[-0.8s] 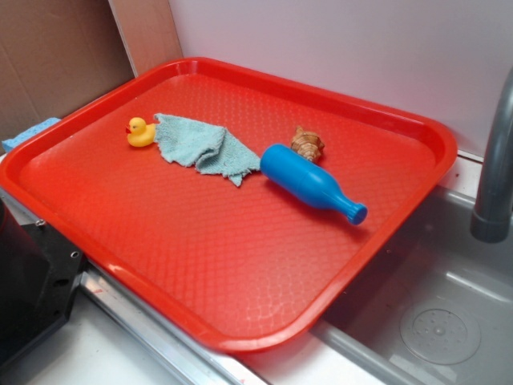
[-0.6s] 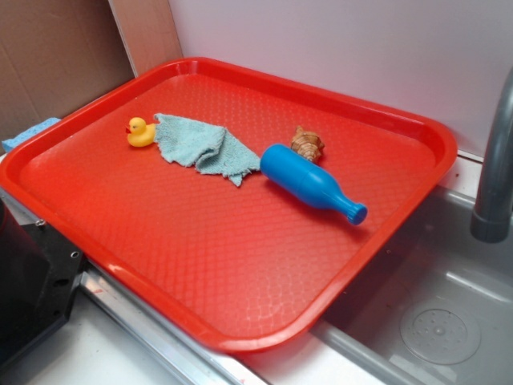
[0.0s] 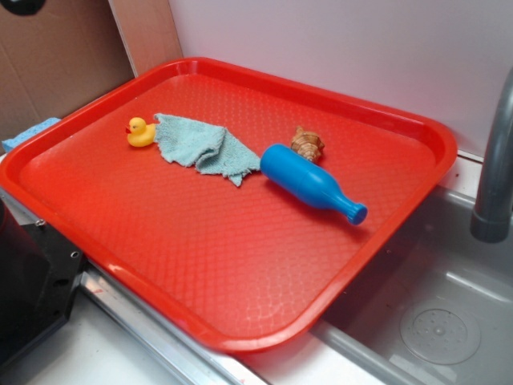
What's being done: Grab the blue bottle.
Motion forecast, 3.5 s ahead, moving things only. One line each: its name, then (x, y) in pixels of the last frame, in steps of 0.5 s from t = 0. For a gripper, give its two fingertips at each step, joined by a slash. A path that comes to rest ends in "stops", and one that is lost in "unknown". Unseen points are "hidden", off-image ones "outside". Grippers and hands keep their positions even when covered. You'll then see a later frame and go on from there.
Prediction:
blue plastic bottle: (309, 182) (309, 182) (309, 182) (309, 182) (309, 182) (280, 149) (250, 116) (221, 83)
robot's right gripper: outside/(41, 9) (110, 1)/(98, 38) (231, 42)/(186, 85) (317, 120)/(263, 158) (343, 162)/(293, 197) (335, 190)/(292, 221) (324, 189)/(289, 217) (253, 103)/(239, 139)

